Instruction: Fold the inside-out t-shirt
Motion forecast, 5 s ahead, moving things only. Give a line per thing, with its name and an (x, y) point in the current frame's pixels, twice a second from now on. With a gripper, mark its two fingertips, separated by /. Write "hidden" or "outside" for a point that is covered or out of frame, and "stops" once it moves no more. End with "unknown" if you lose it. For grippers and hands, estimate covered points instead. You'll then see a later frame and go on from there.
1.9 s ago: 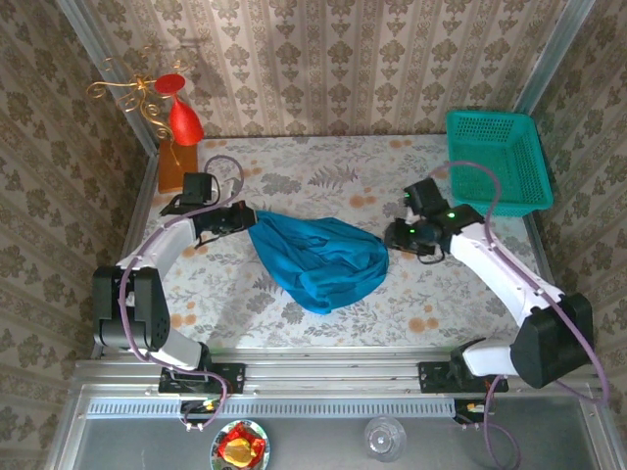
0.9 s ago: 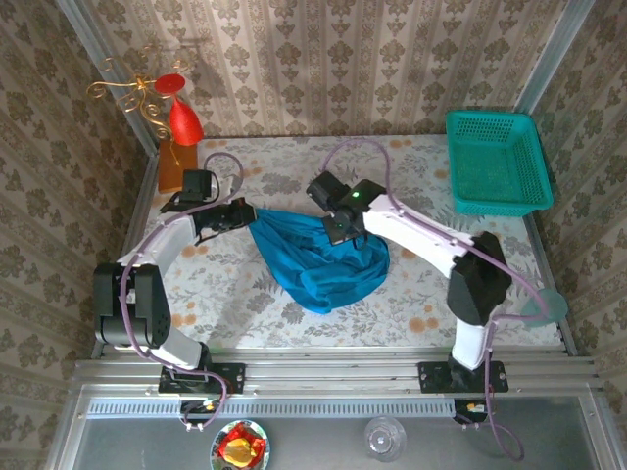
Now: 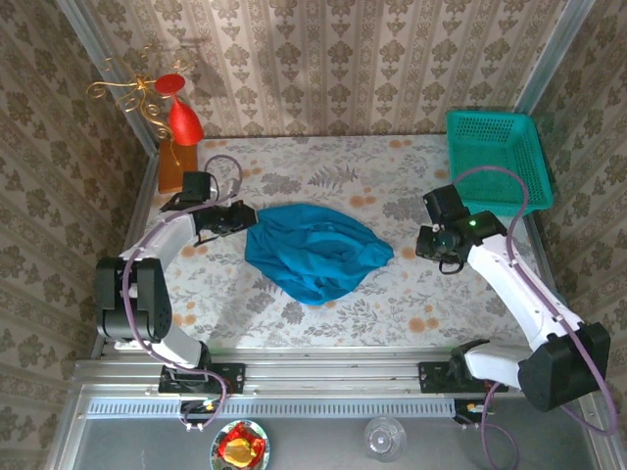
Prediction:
blue t-shirt: (312, 252) (313, 252) (313, 251) (312, 240) (322, 221) (335, 256) (337, 256) (341, 254) (344, 253) (348, 250) (359, 242)
robot's left gripper: (255, 220)/(257, 219) (257, 211)/(258, 210) (260, 205)/(261, 205) (265, 189)/(265, 189) (307, 146)/(310, 146) (296, 196)/(307, 197) (324, 267)/(334, 270) (339, 271)/(348, 278) (341, 282)/(347, 290) (344, 288)/(346, 292) (331, 260)/(331, 260)
robot's right gripper: (424, 248)/(437, 251) (343, 281)/(356, 279) (342, 286)/(355, 285) (344, 264)/(344, 264) (339, 218)/(339, 218) (358, 254)/(358, 254) (350, 245)/(351, 245) (358, 249)/(359, 249) (366, 237)/(366, 237) (368, 234)/(368, 234) (394, 215)/(394, 215)

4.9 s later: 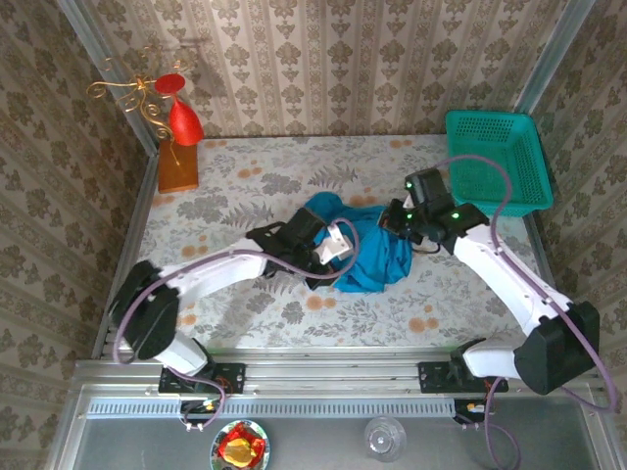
blue t-shirt: (357, 245) (369, 233) (361, 243) (355, 251) (354, 250) (354, 250) (343, 235) (327, 229) (329, 253) stops
robot's left gripper: (337, 277)/(337, 277) (279, 191)/(279, 191) (266, 216)/(270, 217) (250, 239)/(264, 234) (259, 223)/(270, 217) (271, 222)/(277, 217) (254, 189)/(255, 189) (229, 201)/(230, 201) (240, 227)/(240, 227) stops
robot's right gripper: (383, 223)/(383, 223) (417, 211)/(418, 211) (399, 265)/(399, 265) (399, 268)/(399, 268) (398, 262)/(398, 262) (398, 261)/(398, 262) (410, 230)/(410, 230) (419, 266)/(425, 271) (394, 254)/(403, 256) (371, 256)/(387, 256) (393, 257)/(394, 257)

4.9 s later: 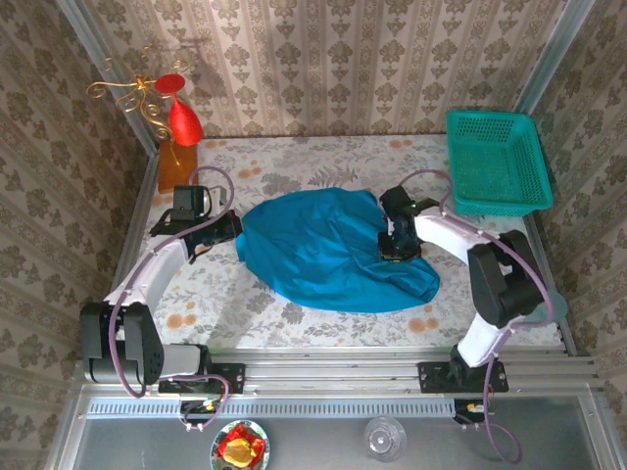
blue t-shirt: (331, 253) (331, 253) (331, 253) (331, 253) (331, 254) (331, 255) (332, 255) (334, 255) (340, 256) (346, 257) (350, 258)
robot's left gripper: (240, 226)/(240, 226) (240, 226)/(240, 226) (240, 226)/(240, 226) (238, 225)/(238, 225) (235, 224)/(235, 224) (235, 223)/(235, 223) (235, 223)/(235, 223) (235, 224)/(235, 224) (234, 242)/(234, 242) (240, 271)/(243, 270) (247, 266)/(259, 261)
robot's right gripper: (387, 258)/(393, 258) (391, 260)/(396, 260) (377, 253)/(387, 254) (389, 249)/(390, 249) (379, 272)/(381, 272) (360, 289)/(373, 287) (362, 307)/(374, 302) (376, 302)/(380, 301) (391, 279)/(391, 279) (435, 255)/(435, 255) (431, 255)/(432, 255)

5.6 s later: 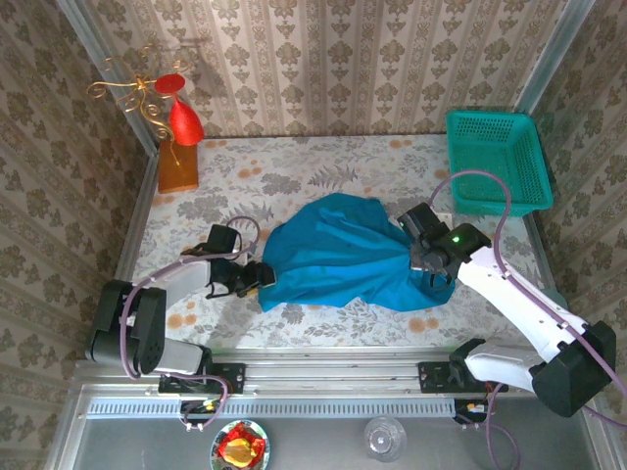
blue t-shirt: (350, 258) (351, 258) (351, 257) (351, 257) (352, 255) (342, 209) (328, 172) (332, 174) (346, 184) (348, 196) (330, 211)
robot's left gripper: (261, 287)/(274, 281) (267, 271)/(276, 266) (268, 267)/(276, 263) (268, 262)/(275, 259) (269, 261)/(269, 261) (215, 142)/(216, 142) (220, 116)/(220, 116) (223, 122)/(223, 122) (180, 95)/(180, 95) (182, 111)/(182, 111) (224, 117)/(226, 116)
robot's right gripper: (431, 255)/(431, 255) (431, 255)/(431, 255) (431, 255)/(431, 255) (431, 256)/(431, 256) (431, 252)/(431, 252) (454, 184)/(454, 184) (521, 112)/(521, 112) (547, 103)/(547, 103) (483, 136)/(484, 136) (509, 139)/(509, 139) (425, 123)/(430, 123)

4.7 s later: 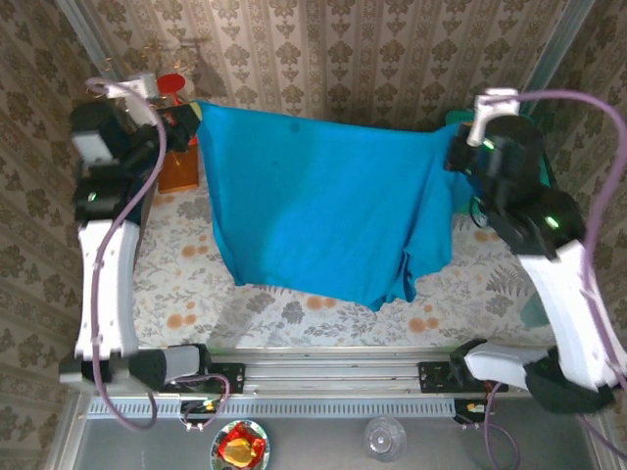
blue t-shirt: (329, 204) (331, 215) (331, 216) (331, 216) (331, 215) (334, 207) (344, 203) (343, 214) stops
robot's left gripper: (197, 107)/(197, 107) (226, 111)/(235, 108) (247, 198)/(258, 197) (242, 257)/(255, 258) (237, 250)/(248, 251) (238, 251)/(240, 251) (234, 243)/(234, 243) (208, 232)/(215, 231) (251, 252)/(262, 254) (243, 255)/(257, 258) (233, 253)/(247, 253)
robot's right gripper: (469, 125)/(469, 125) (422, 117)/(433, 117) (407, 220)/(417, 222) (372, 273)/(389, 277) (369, 275)/(375, 277) (401, 246)/(402, 246) (453, 233)/(453, 233) (450, 247)/(450, 247) (445, 251)/(445, 251) stops

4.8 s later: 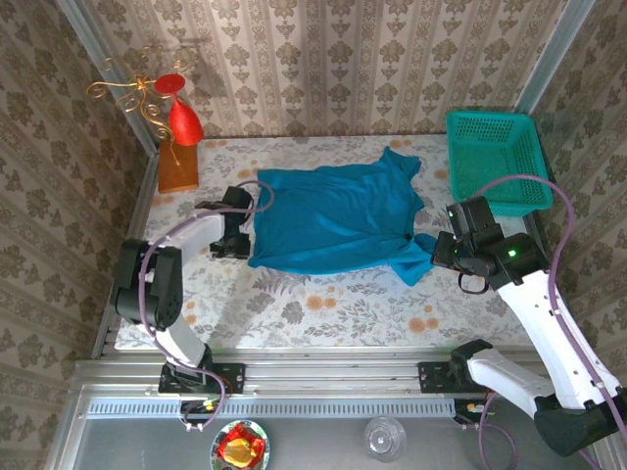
blue t-shirt: (342, 216) (342, 216) (342, 213) (348, 205) (350, 196) (338, 180) (327, 164) (331, 177) (339, 197) (346, 214) (345, 221)
robot's left gripper: (226, 253)/(239, 254) (245, 260)/(260, 262) (240, 257)/(250, 256) (255, 257)/(255, 257) (228, 155)/(228, 155) (213, 124)/(213, 124) (180, 61)/(180, 61) (172, 82)/(172, 82) (173, 65)/(173, 65) (228, 109)/(228, 109) (244, 128)/(255, 125)
robot's right gripper: (445, 251)/(446, 251) (445, 249)/(445, 249) (446, 247)/(447, 247) (447, 248)/(447, 248) (481, 180)/(482, 180) (572, 57)/(573, 57) (520, 93)/(520, 93) (600, 103)/(600, 103) (613, 50)/(613, 51) (461, 70)/(461, 70) (415, 109)/(433, 113)

